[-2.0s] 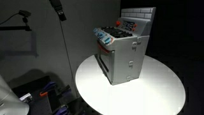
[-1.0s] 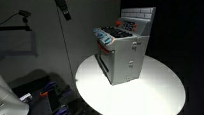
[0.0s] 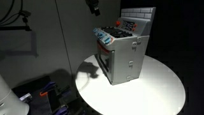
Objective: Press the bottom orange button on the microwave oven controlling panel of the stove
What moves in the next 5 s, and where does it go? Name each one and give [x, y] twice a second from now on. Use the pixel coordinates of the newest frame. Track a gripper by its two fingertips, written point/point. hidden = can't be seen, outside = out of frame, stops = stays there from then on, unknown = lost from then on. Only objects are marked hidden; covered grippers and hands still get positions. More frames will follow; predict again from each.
black robot gripper: [93, 13]/[98, 15] [96, 14]/[102, 16] [100, 14]/[105, 17] [104, 15]/[110, 18] [113, 16]/[119, 20] [121, 17]/[127, 22] [125, 19]/[130, 23] [127, 21]/[131, 25] [129, 23]/[132, 26] [131, 26]/[134, 29] [132, 27]/[135, 30]

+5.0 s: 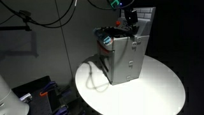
black robot gripper: [132, 27]/[135, 30] [132, 28]/[134, 30] [132, 29]/[134, 31] [133, 30]/[135, 32] [133, 30]/[135, 32] [134, 31]/[136, 32] [135, 31]/[137, 33] [136, 32]/[138, 34] [135, 32]/[138, 34] [134, 32]/[137, 34] [130, 31]/[133, 33]

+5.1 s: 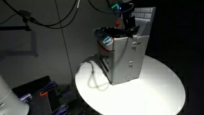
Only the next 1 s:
black robot gripper: [128, 31]/[132, 33] [121, 28]/[126, 30] [113, 25]/[118, 27]

